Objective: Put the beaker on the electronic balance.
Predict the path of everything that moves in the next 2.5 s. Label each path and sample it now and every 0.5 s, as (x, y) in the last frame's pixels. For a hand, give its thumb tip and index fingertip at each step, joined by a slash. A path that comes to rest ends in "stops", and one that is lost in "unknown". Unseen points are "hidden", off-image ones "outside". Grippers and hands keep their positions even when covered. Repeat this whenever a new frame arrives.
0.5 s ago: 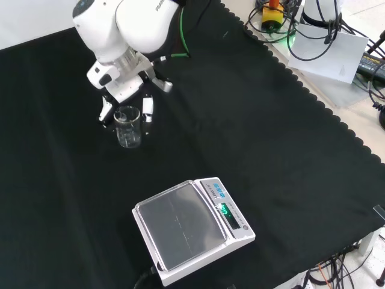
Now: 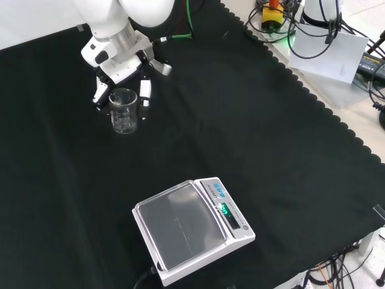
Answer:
clear glass beaker: (123, 111) (151, 139) (175, 167) (178, 186) (173, 189) (171, 186)
white five-fingered robot hand: (143, 117)/(106, 113) (172, 144)/(132, 145) (196, 170)/(156, 176) (198, 186)/(160, 195) (192, 189)/(145, 200) (191, 186)/(130, 198)

